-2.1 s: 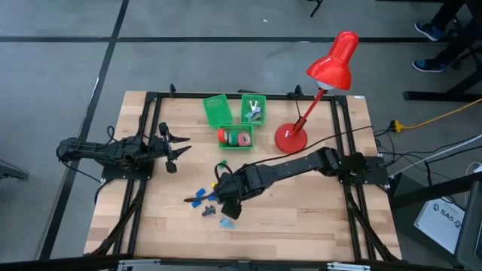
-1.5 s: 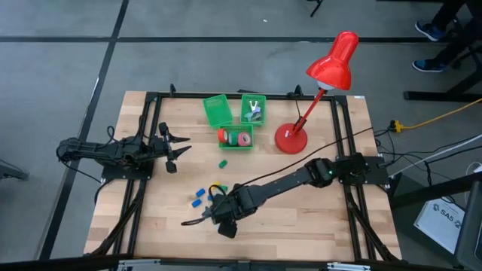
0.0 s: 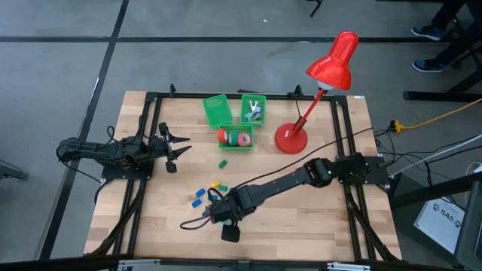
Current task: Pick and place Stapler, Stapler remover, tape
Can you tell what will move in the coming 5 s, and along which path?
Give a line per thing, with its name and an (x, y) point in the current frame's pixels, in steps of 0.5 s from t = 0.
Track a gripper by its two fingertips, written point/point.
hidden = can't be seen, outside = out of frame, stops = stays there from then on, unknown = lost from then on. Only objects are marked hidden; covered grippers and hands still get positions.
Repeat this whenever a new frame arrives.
light blue staple remover: (226, 222) hidden hidden hidden (224, 217) hidden hidden hidden hidden hidden (227, 210)
robot's right gripper: (228, 229)/(231, 212) (228, 225)/(233, 209) (229, 228)/(233, 215) (228, 227)/(230, 217) (228, 227)/(231, 213) (223, 224)/(230, 208) (216, 216)/(227, 203) (218, 211)/(227, 203) (221, 206)/(223, 201) stops

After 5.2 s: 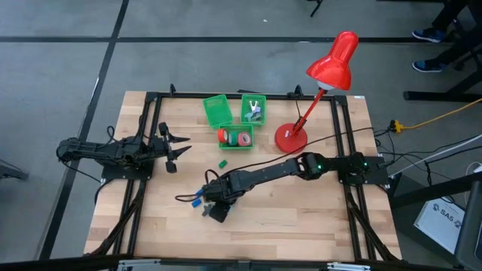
light blue staple remover: (227, 210) hidden hidden hidden hidden hidden (240, 154) (241, 155) hidden hidden hidden
robot's right gripper: (222, 206)/(225, 201) (221, 206)/(224, 201) (220, 203)/(223, 198) (216, 202)/(219, 198) (210, 200)/(212, 195) (218, 155)/(221, 149) (251, 114)/(252, 112) (259, 115)/(259, 115) (248, 144)/(248, 143) (243, 159)/(242, 151) (239, 164)/(237, 154)

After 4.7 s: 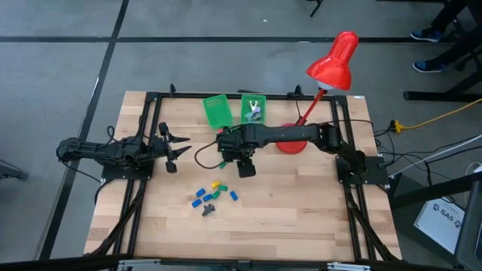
robot's right gripper: (242, 163)/(240, 153) (236, 162)/(234, 153) (237, 160)/(236, 151) (238, 162)/(237, 153) (237, 159)/(237, 157) (235, 162)/(235, 162) (235, 150)/(235, 150) (242, 113)/(242, 112) (249, 106)/(249, 105) (255, 109)/(256, 107) (244, 106)/(245, 103)

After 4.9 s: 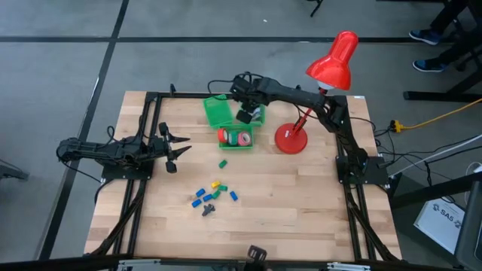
yellow block: (215, 184) (215, 184) (215, 184) (214, 182) (212, 179) (209, 176) stops
robot's right gripper: (248, 105)/(249, 103) (230, 124)/(231, 121) (219, 162)/(220, 153) (212, 187)/(212, 174) (220, 188)/(222, 175) (224, 192)/(223, 179) (227, 189)/(228, 176) (232, 187)/(238, 176) (233, 190)/(242, 182) (238, 185)/(244, 179) (233, 178)/(235, 176)

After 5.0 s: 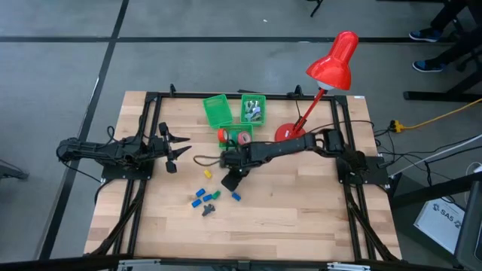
robot's right gripper: (233, 178)/(235, 176) (219, 173)/(221, 171) (204, 141)/(206, 138) (213, 109)/(216, 107) (218, 111)/(220, 109) (215, 109)/(219, 106) (214, 109)/(219, 106) (208, 127)/(212, 122) (213, 165)/(215, 158) (225, 181)/(227, 174) (235, 197)/(237, 189)

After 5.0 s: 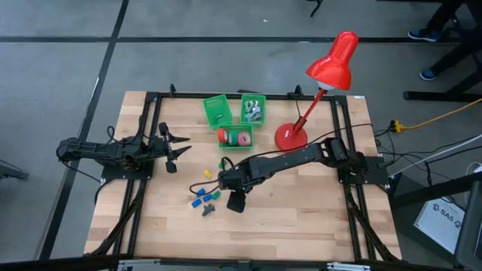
robot's right gripper: (235, 197)/(237, 189) (233, 200)/(238, 186) (233, 206)/(237, 194) (234, 205)/(238, 193) (251, 195)/(249, 182) (242, 202)/(239, 188) (237, 199)/(235, 186) (228, 185)/(228, 180) (237, 182)/(237, 179) (226, 193)/(235, 183) (221, 194)/(231, 185)

